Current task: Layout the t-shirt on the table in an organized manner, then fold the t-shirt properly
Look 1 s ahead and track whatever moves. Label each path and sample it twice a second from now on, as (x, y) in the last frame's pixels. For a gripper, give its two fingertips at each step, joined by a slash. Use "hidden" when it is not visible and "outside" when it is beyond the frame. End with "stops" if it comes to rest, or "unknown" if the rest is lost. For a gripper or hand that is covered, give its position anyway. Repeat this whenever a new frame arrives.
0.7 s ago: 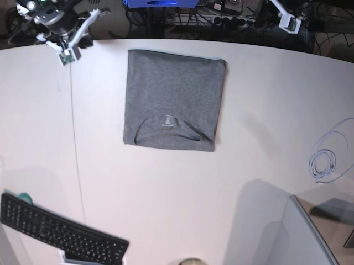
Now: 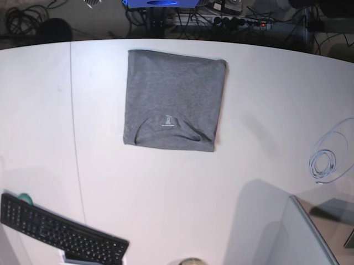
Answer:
robot's right gripper: outside outside (84, 4)/(82, 5)

